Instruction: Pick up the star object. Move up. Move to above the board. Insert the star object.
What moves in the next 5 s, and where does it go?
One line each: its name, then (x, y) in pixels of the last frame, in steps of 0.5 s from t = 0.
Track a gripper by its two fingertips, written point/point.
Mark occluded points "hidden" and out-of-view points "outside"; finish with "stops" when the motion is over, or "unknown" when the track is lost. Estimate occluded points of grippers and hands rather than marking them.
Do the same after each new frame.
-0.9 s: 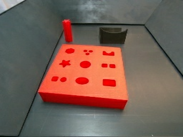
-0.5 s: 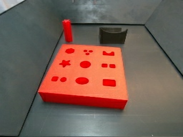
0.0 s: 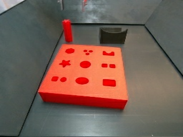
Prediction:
red star peg: (67, 31) (67, 31) (67, 31) (67, 31) (68, 31) (68, 28) (67, 18) (74, 5) (75, 2) (76, 1) (77, 2)
gripper: (83, 11)/(65, 10) (76, 20)/(59, 20) (76, 26)/(58, 26) (71, 26)/(63, 26) (71, 26)/(63, 26) (71, 24)/(63, 24) (71, 13)/(62, 13) outside outside outside outside

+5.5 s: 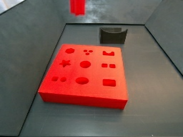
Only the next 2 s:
red star peg: (77, 2) (70, 20) (62, 37) (61, 46) (64, 50)
gripper: outside (74, 10)/(59, 9) (67, 32)/(53, 31) (65, 39)/(52, 39) (70, 44)/(58, 44)

